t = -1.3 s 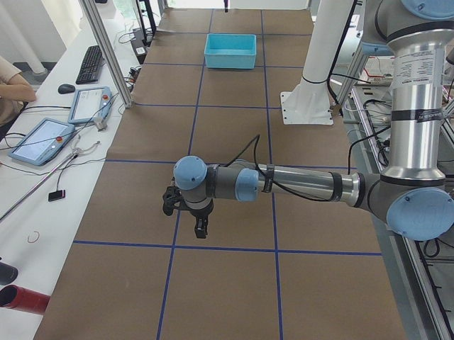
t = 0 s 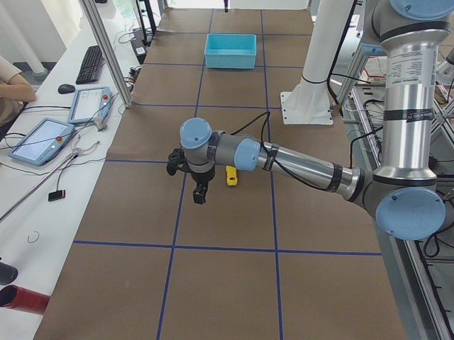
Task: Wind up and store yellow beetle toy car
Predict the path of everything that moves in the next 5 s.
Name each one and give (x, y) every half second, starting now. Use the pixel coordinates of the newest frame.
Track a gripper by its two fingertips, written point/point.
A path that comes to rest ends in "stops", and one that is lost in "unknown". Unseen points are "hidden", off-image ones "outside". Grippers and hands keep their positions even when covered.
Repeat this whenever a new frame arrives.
robot's left gripper: (203, 201)/(210, 180) (210, 162)/(223, 146) (236, 135)/(252, 126) (244, 130)/(263, 128) (239, 138)/(258, 142) (222, 147)/(241, 152) (220, 157)/(238, 161) (220, 163)/(238, 166) (219, 167)/(237, 169) (222, 167)/(239, 169) (224, 167)/(241, 169)

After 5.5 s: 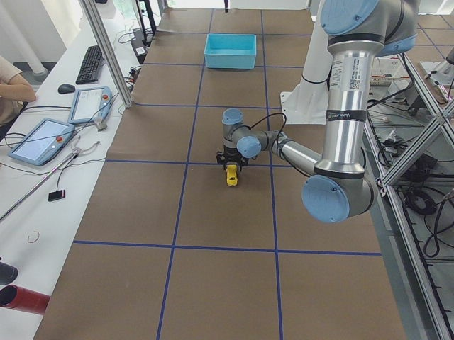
yellow beetle toy car: (231, 175) (230, 167) (229, 160) (228, 152) (225, 147) (223, 145) (224, 145) (225, 145) stops
robot's left gripper: (225, 169)/(240, 170) (227, 170)/(237, 171) (226, 162)/(236, 163) (223, 146)/(233, 147) (218, 138)/(227, 139) (219, 140)/(228, 141) (220, 140)/(230, 140) (221, 140)/(230, 140) (221, 141)/(231, 141) stops

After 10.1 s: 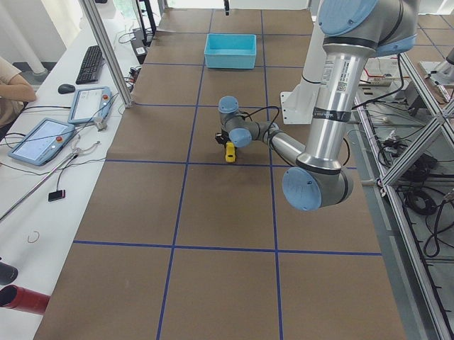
yellow beetle toy car: (230, 152) (231, 154) (232, 156) (232, 157) (233, 158) (233, 160) (233, 161) (234, 163) (235, 163) (235, 164) (238, 141)
robot's left gripper: (226, 147)/(235, 148) (227, 149)/(236, 150) (228, 151)/(238, 152) (229, 153)/(238, 153) (229, 152)/(238, 153) (229, 154)/(238, 155) (229, 156)/(239, 156) (230, 157)/(239, 158) (230, 159)/(240, 160) (230, 159)/(241, 160) (217, 160)/(236, 161)

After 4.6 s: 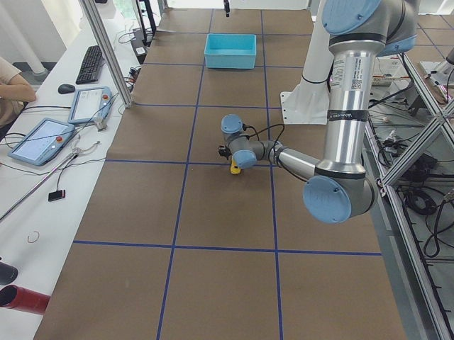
yellow beetle toy car: (236, 164) (238, 136) (240, 109) (242, 89) (242, 86) (242, 84) stops
robot's left gripper: (229, 159)/(241, 160) (215, 162)/(234, 163) (200, 186)/(220, 180) (196, 222)/(211, 204) (204, 264)/(210, 237) (214, 277)/(213, 248) (215, 279)/(212, 250) stops
robot's right gripper: (229, 19)/(228, 13) (229, 19)/(228, 13) (229, 19)/(227, 13) (228, 19)/(226, 13) (226, 19)/(224, 12) (217, 17)/(213, 11) (229, 36)/(218, 32) (243, 54)/(229, 50) (249, 66)/(235, 64) (251, 73)/(237, 72) (249, 78)/(235, 77)

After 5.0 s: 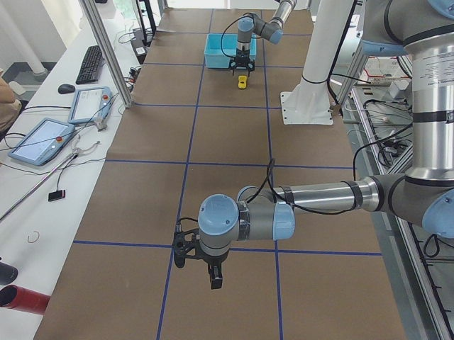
yellow beetle toy car: (242, 82) (242, 82) (242, 82) (240, 80) (238, 75) (237, 62) (236, 44) (236, 39) (236, 45) (236, 51) (236, 53)
robot's right gripper: (249, 78)/(235, 77) (249, 80)/(235, 79) (250, 81)/(236, 80) (248, 83)/(239, 82) (245, 80)/(238, 79) (237, 59)/(230, 58) (240, 38)/(233, 38) (239, 42)/(232, 42) (237, 49)/(230, 49) (239, 53)/(233, 53) (242, 52)/(232, 53)

